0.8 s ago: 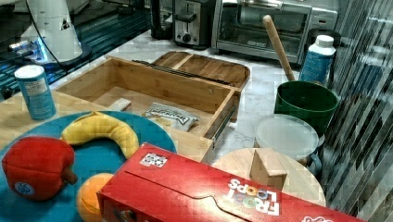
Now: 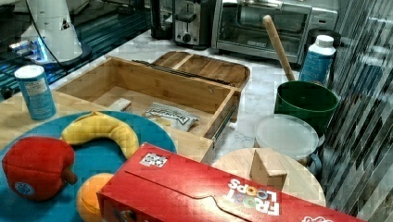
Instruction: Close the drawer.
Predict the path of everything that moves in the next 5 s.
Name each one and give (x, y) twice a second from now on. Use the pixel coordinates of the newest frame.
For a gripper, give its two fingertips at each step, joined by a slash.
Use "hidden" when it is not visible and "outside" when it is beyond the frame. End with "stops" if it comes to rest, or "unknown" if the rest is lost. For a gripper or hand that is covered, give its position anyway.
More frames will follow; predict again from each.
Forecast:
wooden drawer with black handle: (149, 105) (149, 105) (149, 105) (149, 105) (149, 105) (149, 105) (145, 109) (140, 113) (130, 122) (112, 137) (101, 147)
gray pepper packet: (171, 116) (171, 116) (171, 116) (171, 116) (171, 116) (171, 116) (168, 119) (164, 124) hidden hidden hidden
small pale block: (119, 107) (119, 107) (119, 107) (119, 107) (119, 107) (119, 107) (114, 111) (109, 114) hidden hidden hidden
black robot gripper: outside outside outside outside outside (179, 72)/(182, 72) (176, 75)/(179, 76) (172, 78)/(176, 80) (165, 86)/(169, 88) (147, 104)/(151, 105) (135, 115)/(140, 116)

